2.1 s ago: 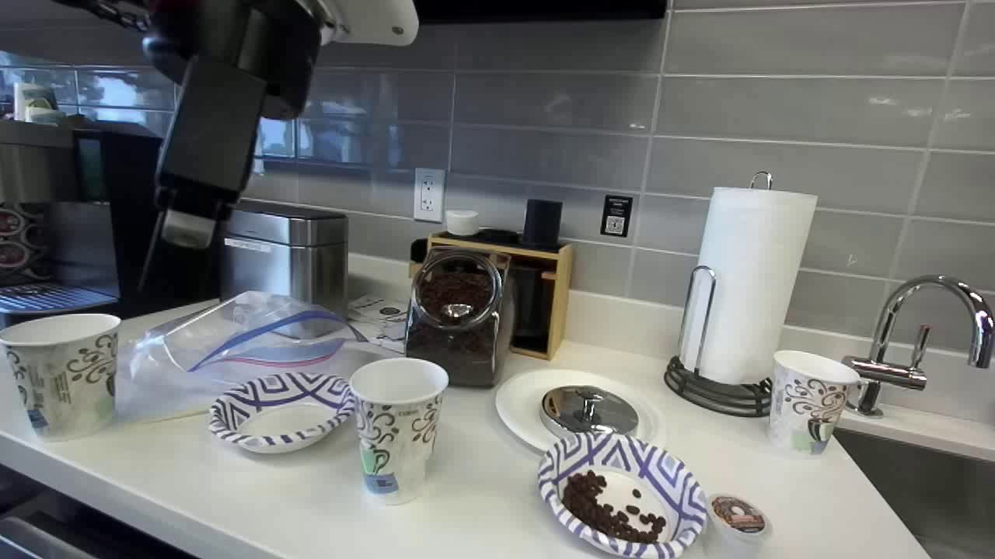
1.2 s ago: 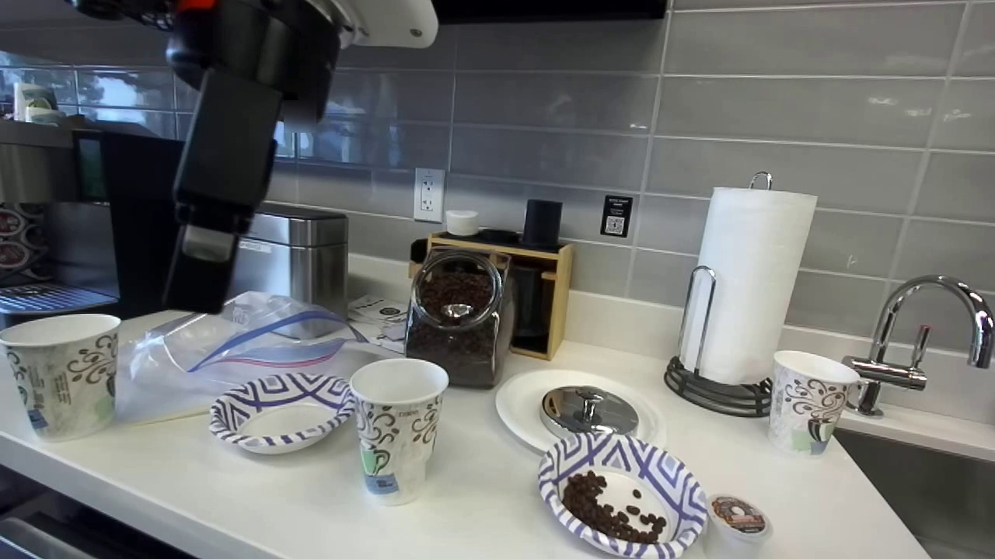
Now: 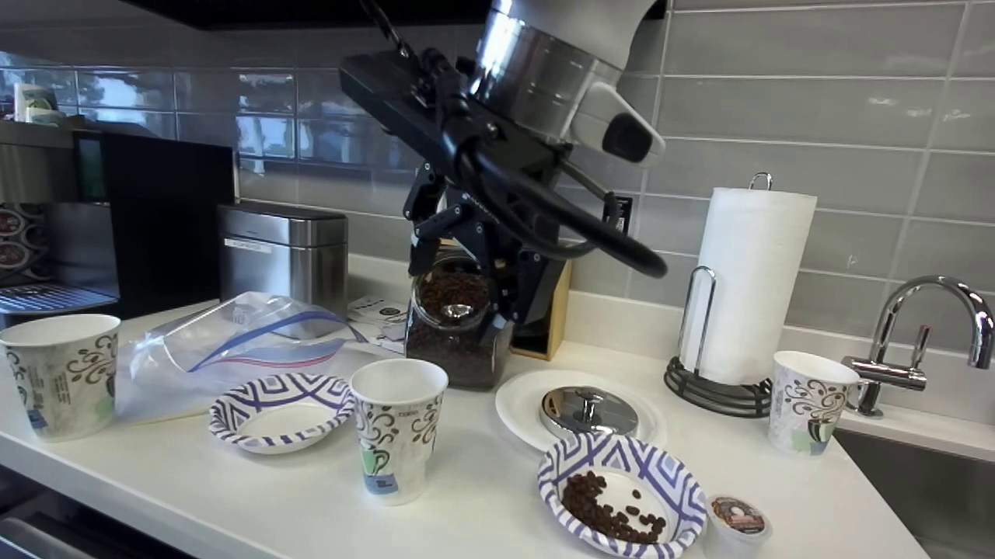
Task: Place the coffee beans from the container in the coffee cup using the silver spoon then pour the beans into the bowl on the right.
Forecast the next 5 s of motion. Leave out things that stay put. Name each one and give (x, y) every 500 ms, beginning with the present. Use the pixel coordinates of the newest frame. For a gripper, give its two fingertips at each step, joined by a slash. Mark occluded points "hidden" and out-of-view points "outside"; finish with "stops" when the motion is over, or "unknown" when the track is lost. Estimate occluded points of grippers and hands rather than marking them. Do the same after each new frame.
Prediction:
gripper: (478, 338)/(419, 276) (485, 340)/(427, 279) (484, 353)/(430, 291) (486, 346)/(435, 288) (475, 340)/(432, 287) (467, 343)/(431, 295) (461, 346)/(435, 309) (450, 343)/(432, 316) (440, 332)/(438, 329) (442, 325)/(441, 322) (445, 306)/(443, 304)

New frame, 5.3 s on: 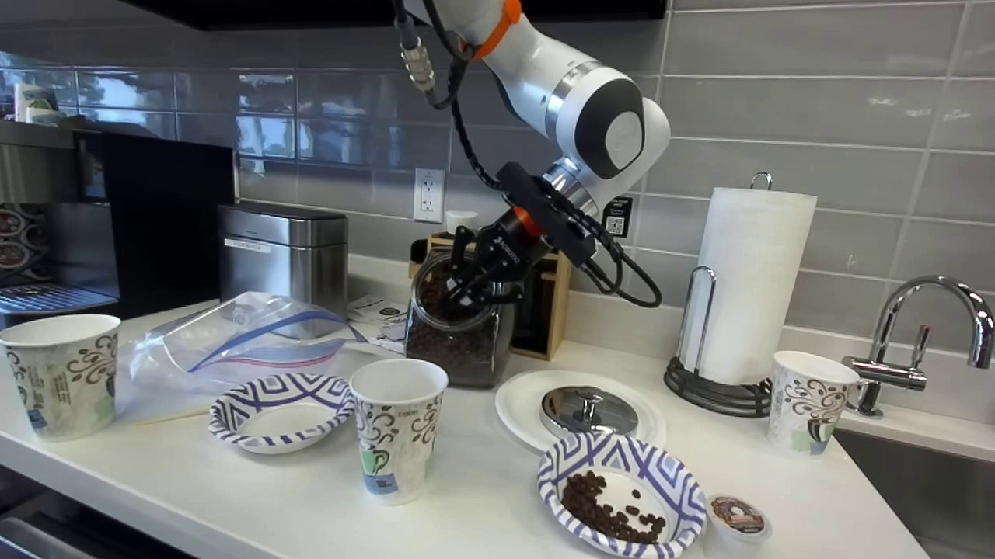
silver spoon: (459, 300) (460, 301) (454, 300) (445, 295) (437, 290) (439, 290) (440, 289) (433, 282) (427, 274) (413, 284) (408, 303)
gripper: (441, 310)/(440, 308) (441, 317)/(439, 315) (435, 315)/(433, 313) (423, 306)/(422, 304) (418, 295)/(417, 292) (422, 290)/(421, 287) (432, 291)/(431, 288) (435, 288)/(433, 285) (413, 278)/(412, 275) (394, 287)/(392, 284) (388, 308)/(386, 304)

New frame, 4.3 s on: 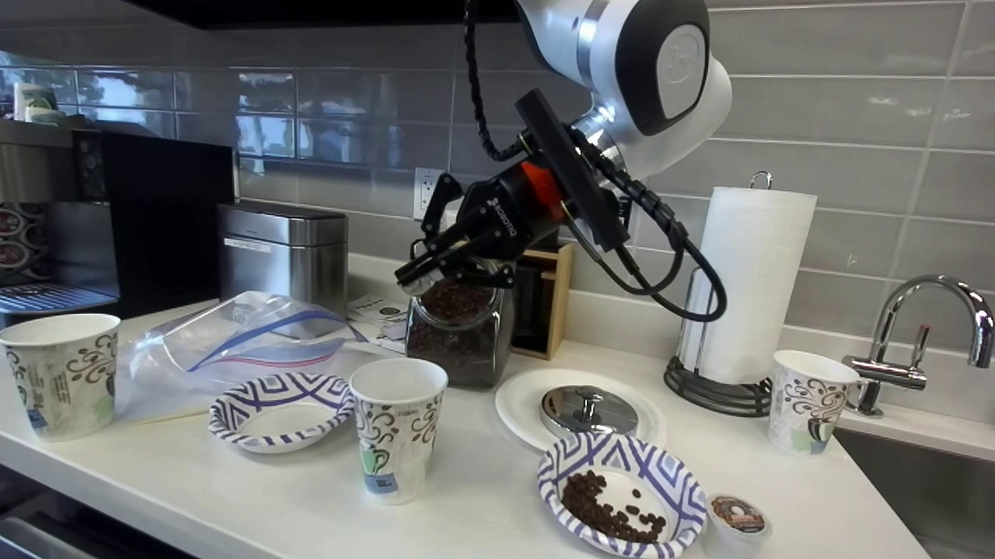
silver spoon: (415, 278) (410, 297) (409, 316) (421, 333) (431, 340) (420, 330) (422, 327) (421, 323) (417, 314) (417, 305) (415, 303)
gripper: (401, 283)/(399, 279) (385, 298)/(382, 294) (395, 326)/(391, 322) (401, 351)/(398, 348) (417, 362)/(413, 360) (406, 354)/(401, 352) (400, 352)/(395, 351) (407, 343)/(402, 343) (399, 330)/(394, 330) (404, 314)/(400, 315) (402, 309)/(397, 309)

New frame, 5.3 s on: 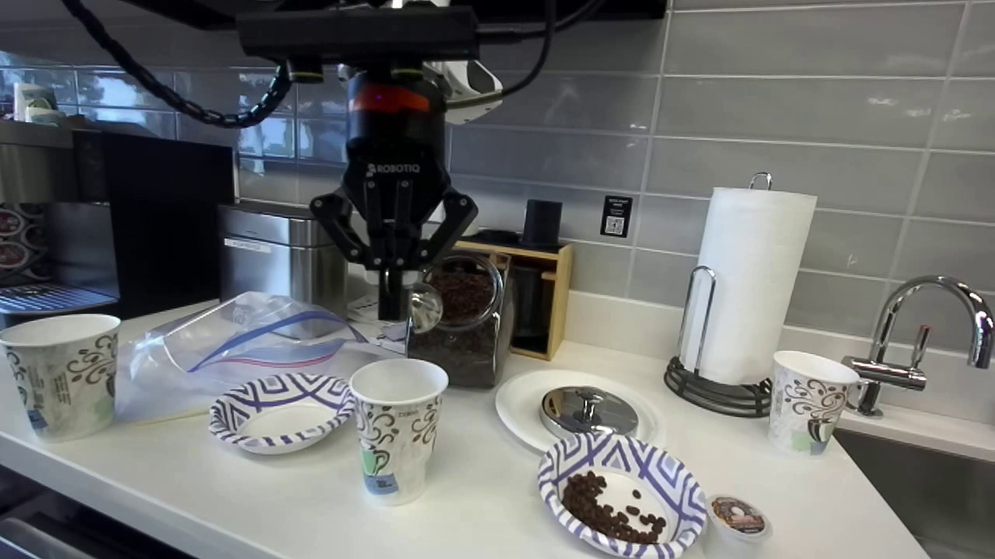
silver spoon: (414, 304) (422, 285) (423, 275) (433, 278) (440, 286) (446, 291) (448, 294) (452, 298) (451, 301) stops
gripper: (396, 320)/(392, 320) (398, 308)/(394, 306) (401, 292)/(399, 290) (415, 292)/(413, 290) (424, 297)/(422, 295) (432, 299)/(430, 296) (431, 304)/(429, 302) (432, 311)/(431, 308) (428, 309)/(427, 306) stops

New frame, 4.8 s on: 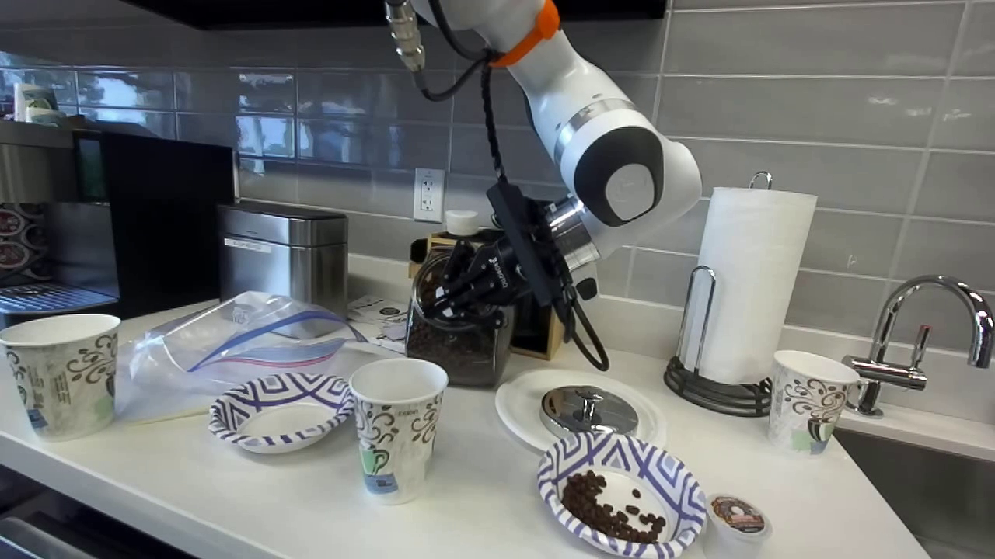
gripper: (426, 315)/(425, 313) (424, 317)/(422, 312) (431, 339)/(417, 299) (435, 353)/(409, 292) (458, 351)/(420, 294) (486, 350)/(427, 299) (479, 357)/(407, 315) (471, 374)/(390, 336) (475, 396)/(394, 364) (460, 408)/(414, 391) (445, 405)/(441, 404)

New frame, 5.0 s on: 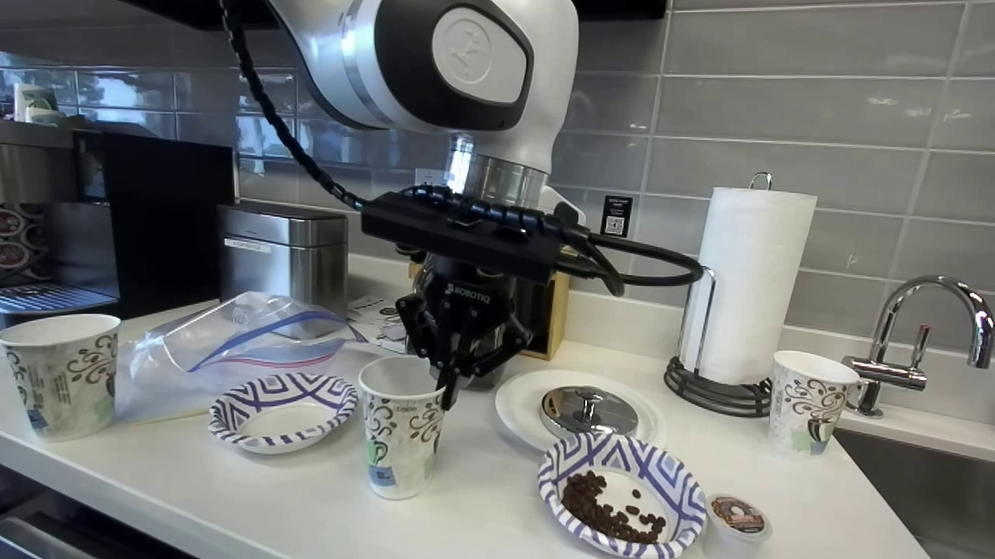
patterned paper coffee cup: (403, 424) (409, 418) (442, 387) (524, 356) (619, 356) (638, 359) (688, 326) (741, 291) (766, 267) (770, 263) (780, 232)
gripper: (445, 405)/(441, 404) (448, 404)/(445, 402) (480, 357)/(477, 357) (558, 316)/(555, 316) (647, 303)/(643, 304) (663, 304)/(659, 306) (721, 258)/(717, 261) (744, 226)/(740, 229) (749, 204)/(746, 208) (752, 201)/(748, 204) (749, 169)/(747, 174)

